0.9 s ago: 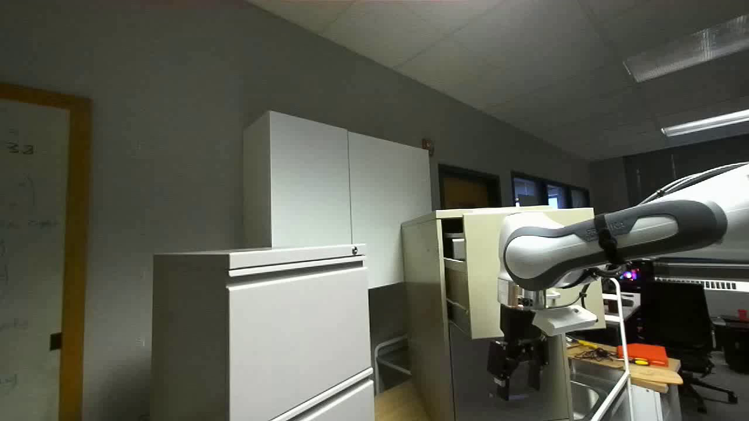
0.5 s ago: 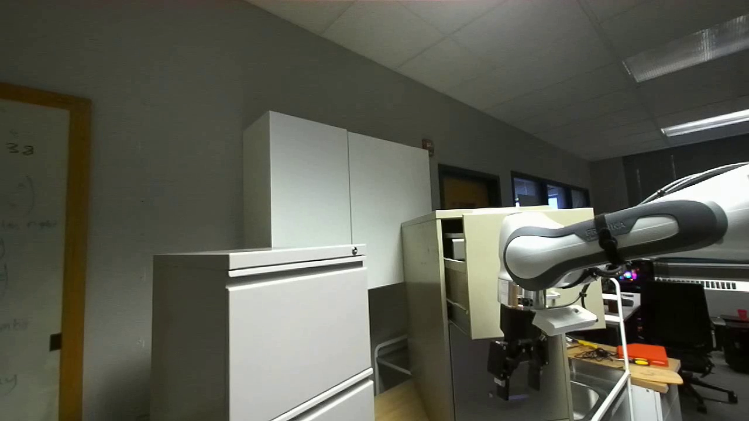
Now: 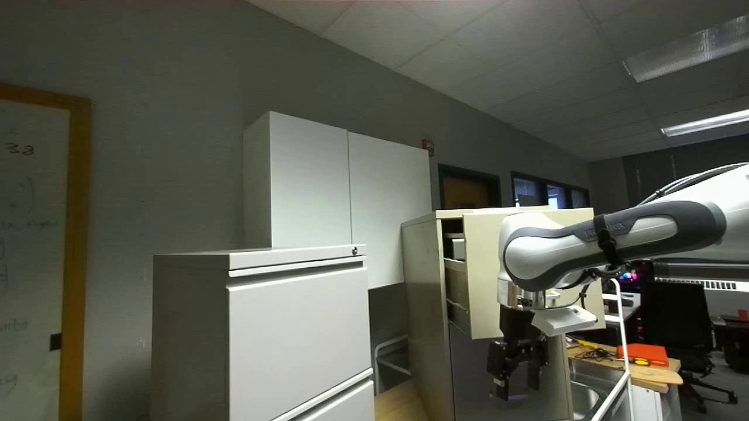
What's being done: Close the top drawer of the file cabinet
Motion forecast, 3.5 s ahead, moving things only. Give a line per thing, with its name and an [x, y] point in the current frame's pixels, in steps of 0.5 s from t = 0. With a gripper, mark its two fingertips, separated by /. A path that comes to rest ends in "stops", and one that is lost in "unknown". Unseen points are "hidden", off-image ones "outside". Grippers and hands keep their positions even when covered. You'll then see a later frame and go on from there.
beige file cabinet drawer: [523, 272] [523, 272] [523, 272] [523, 272] [520, 272] [514, 270] [507, 268] [502, 267]
gripper: [533, 387]/[504, 397] [505, 365]/[489, 371] [492, 325]/[492, 325] [502, 278]/[502, 278] [490, 265]/[490, 265] [476, 267]/[475, 267] [466, 265]/[466, 265] [463, 264]/[462, 264]

